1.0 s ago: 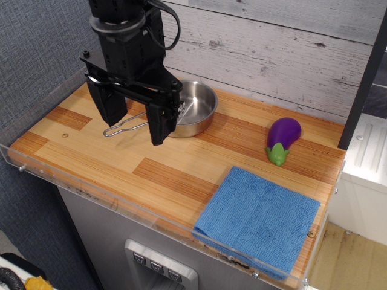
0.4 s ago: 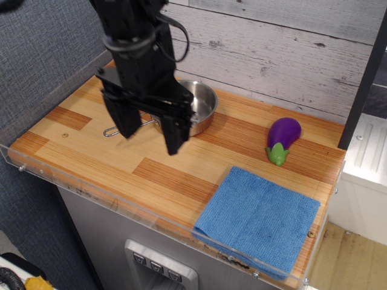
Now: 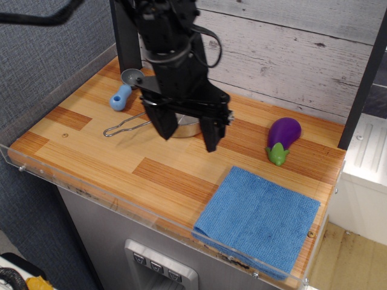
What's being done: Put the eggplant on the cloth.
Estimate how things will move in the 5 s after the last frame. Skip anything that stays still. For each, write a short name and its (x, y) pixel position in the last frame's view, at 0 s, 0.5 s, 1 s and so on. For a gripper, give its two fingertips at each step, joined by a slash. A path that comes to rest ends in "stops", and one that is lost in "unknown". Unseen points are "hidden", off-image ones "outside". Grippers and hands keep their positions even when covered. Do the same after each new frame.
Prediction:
purple toy eggplant: (282, 139) (282, 139) (282, 139) (281, 138) (280, 137) (278, 121) (270, 154) (267, 189) (264, 195) (265, 210) (265, 210)
black robot gripper: (166, 139)/(211, 151) (209, 136)/(253, 147) (245, 138)/(288, 148) (258, 141)/(299, 149) (262, 141)/(293, 147) (259, 126)/(293, 131) (250, 154)/(287, 163) (247, 187)/(283, 201) (244, 192)/(280, 207) (233, 186)/(279, 203) (226, 144)/(276, 159)

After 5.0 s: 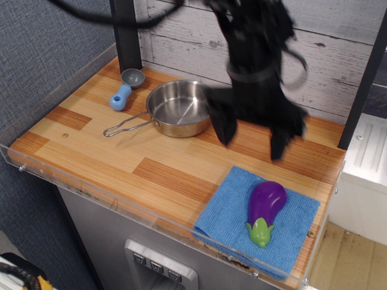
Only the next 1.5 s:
black robot gripper: (226, 144)/(276, 159) (213, 115)/(259, 127) (206, 109)/(250, 122) (204, 107)/(246, 120)

